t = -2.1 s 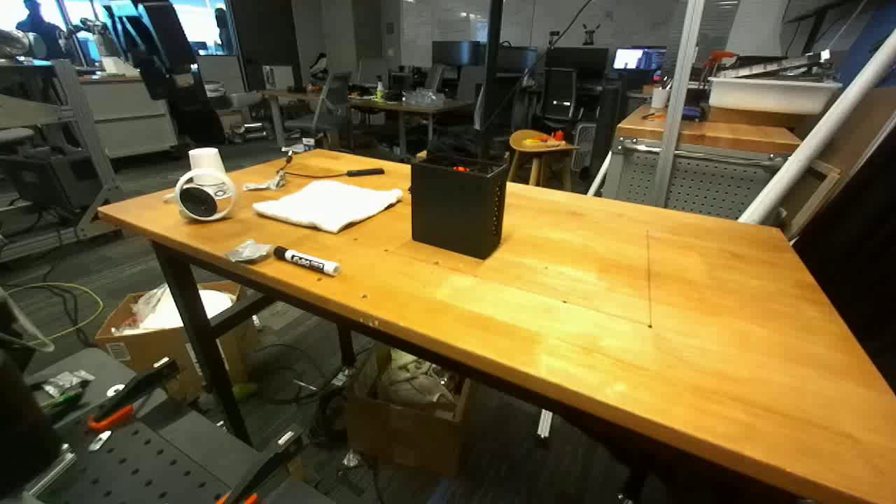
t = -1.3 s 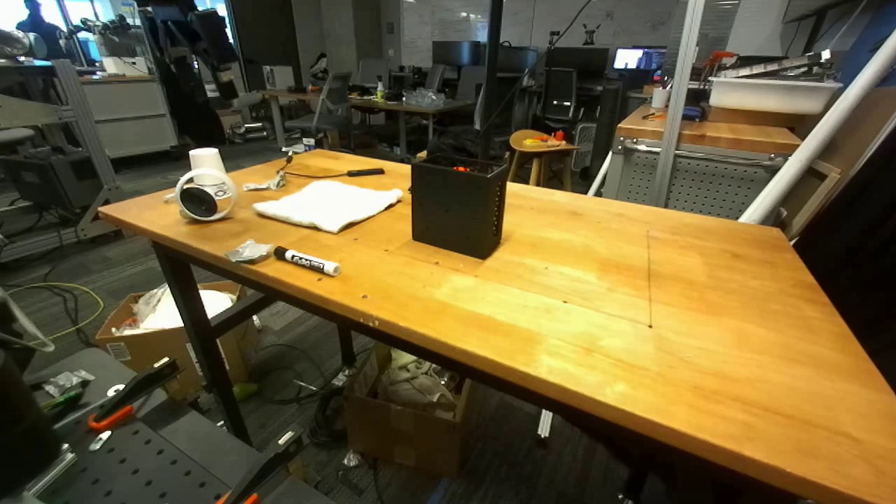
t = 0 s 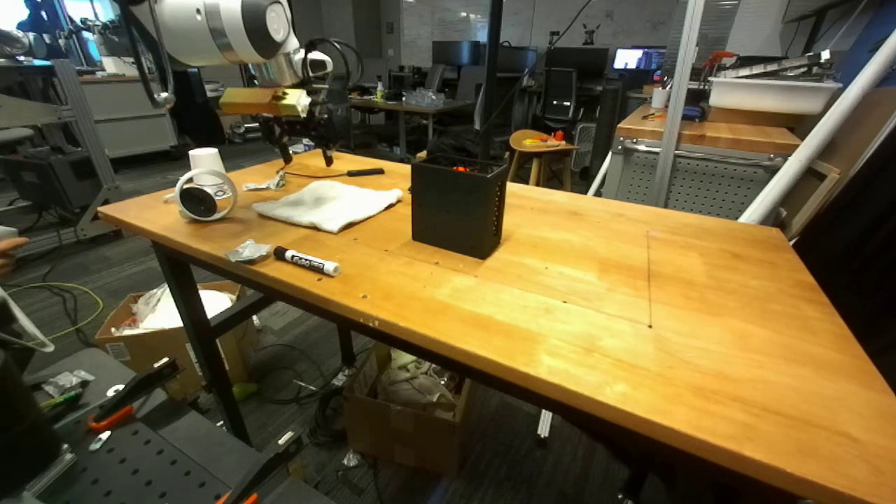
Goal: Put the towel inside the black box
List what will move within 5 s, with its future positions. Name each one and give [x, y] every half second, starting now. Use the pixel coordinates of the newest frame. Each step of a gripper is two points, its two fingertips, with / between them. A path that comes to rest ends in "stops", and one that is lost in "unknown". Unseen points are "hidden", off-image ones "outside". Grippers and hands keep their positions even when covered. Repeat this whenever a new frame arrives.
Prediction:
white towel: [329, 204] [329, 204] [336, 204] [356, 195] [406, 161] [432, 160] [459, 160] [460, 157] [457, 153] [441, 159] [448, 160]
gripper: [329, 165]/[291, 163] [347, 205]/[310, 205] [346, 205]/[329, 206] [356, 174]/[350, 174] [421, 136]/[415, 136] [486, 145]/[479, 146] [500, 163]/[492, 164] [501, 161]/[493, 162] [491, 150]/[483, 151] [465, 162]/[457, 163] [475, 176]/[468, 176]

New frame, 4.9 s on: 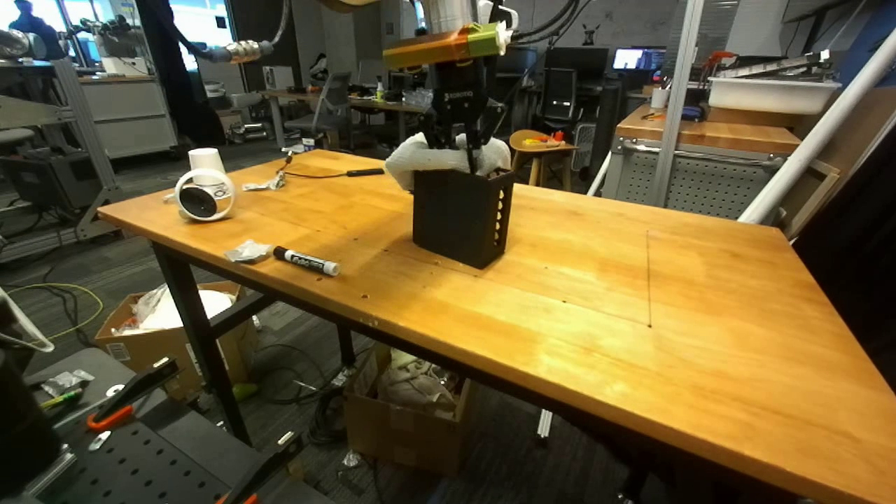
black box: [462, 213] [462, 213] [461, 213] [454, 207] [457, 202] [461, 195] stops
gripper: [474, 175]/[466, 175] [474, 188]/[467, 187] [468, 196]/[461, 195] [456, 211]/[449, 209] [466, 205]/[453, 202] [489, 168]/[452, 164] [491, 124]/[439, 124] [466, 123]/[413, 125] [444, 132]/[395, 135] [427, 146]/[407, 148] [427, 138]/[425, 138]

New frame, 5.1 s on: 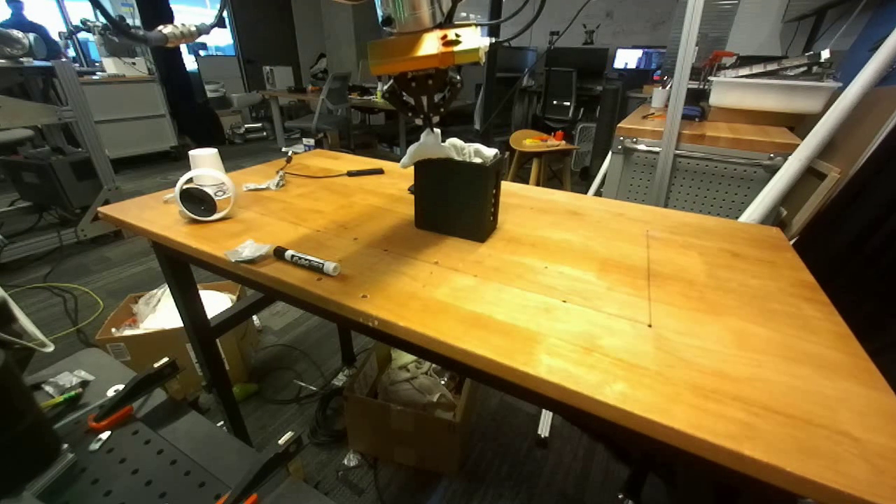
gripper: [431, 136]/[429, 136] [456, 141]/[455, 142] [478, 175]/[476, 176] [464, 196]/[463, 196] [463, 192]/[461, 192] [470, 147]/[460, 148] [490, 113]/[447, 114] [461, 116]/[406, 118] [428, 110]/[378, 118] [423, 126]/[374, 137] [425, 146]/[379, 154]

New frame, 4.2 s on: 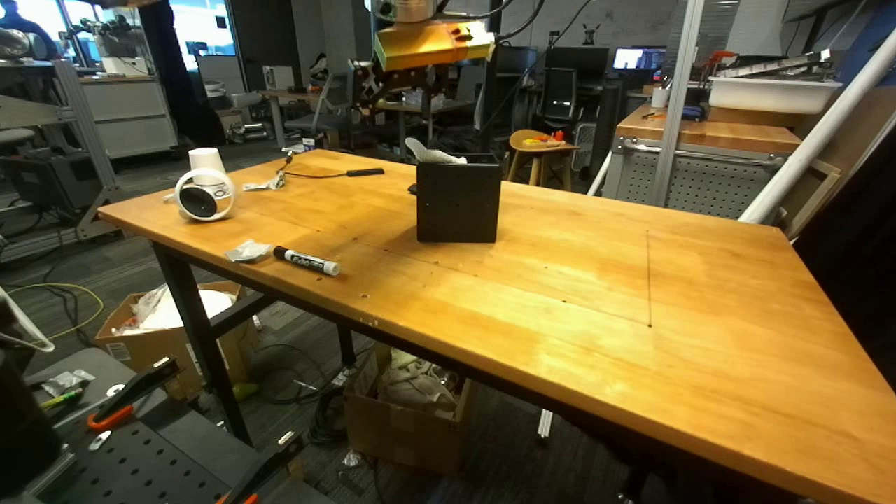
white towel: [448, 172] [446, 172] [444, 171] [443, 170] [445, 168] [447, 165] [453, 164] [468, 166] stops
gripper: [424, 117]/[374, 127] [424, 135]/[375, 144] [420, 152]/[386, 159] [410, 153]/[405, 155] [413, 150]/[410, 150] [434, 137]/[432, 138] [449, 138]/[446, 139] [476, 141]/[473, 143] [476, 149]/[473, 150] [450, 147]/[447, 148] [444, 143]/[442, 143]

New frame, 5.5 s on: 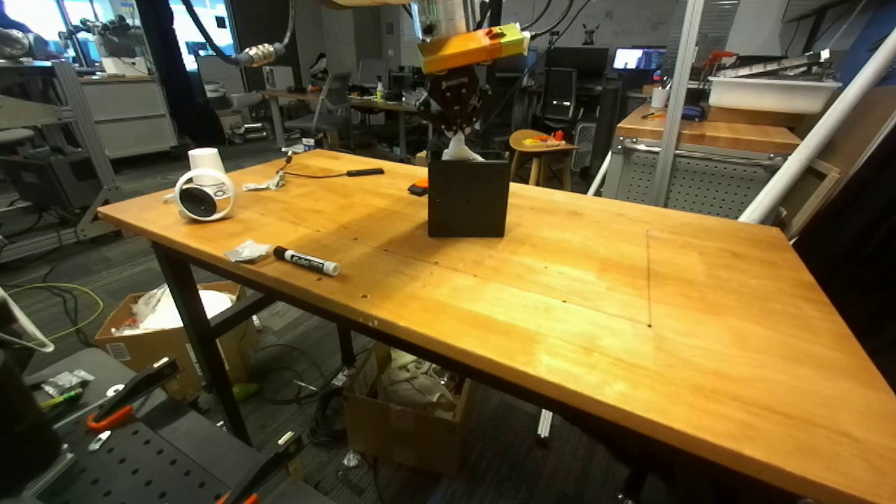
gripper: [463, 150]/[460, 151] [475, 150]/[472, 151] [477, 152]/[474, 153] [469, 156]/[466, 157] [465, 160]/[462, 161] [467, 187]/[465, 187] [460, 196]/[457, 197] [470, 190]/[447, 189] [497, 156]/[451, 158] [486, 160]/[468, 161] [471, 176]/[471, 176]

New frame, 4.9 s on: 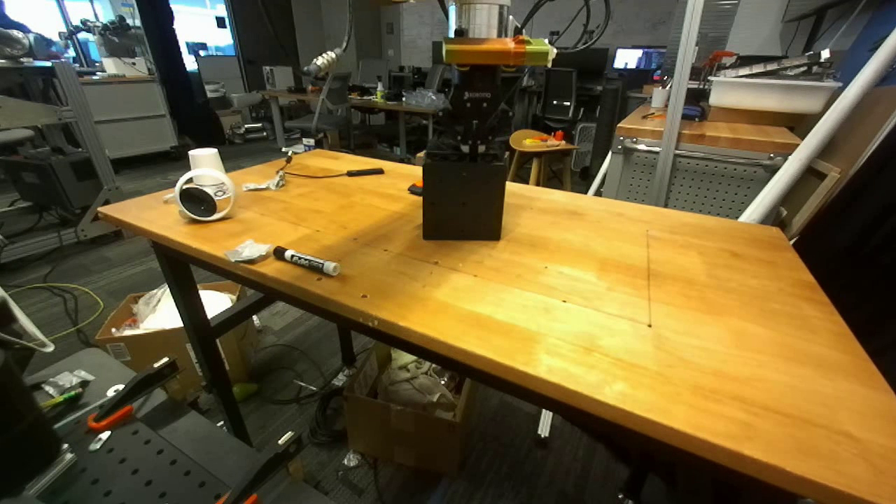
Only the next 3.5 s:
gripper: [474, 170]/[474, 170] [465, 187]/[464, 187] [457, 198]/[456, 198] [456, 202]/[455, 202] [457, 196]/[457, 196] [466, 174]/[465, 174] [480, 127]/[479, 127] [492, 105]/[476, 104]

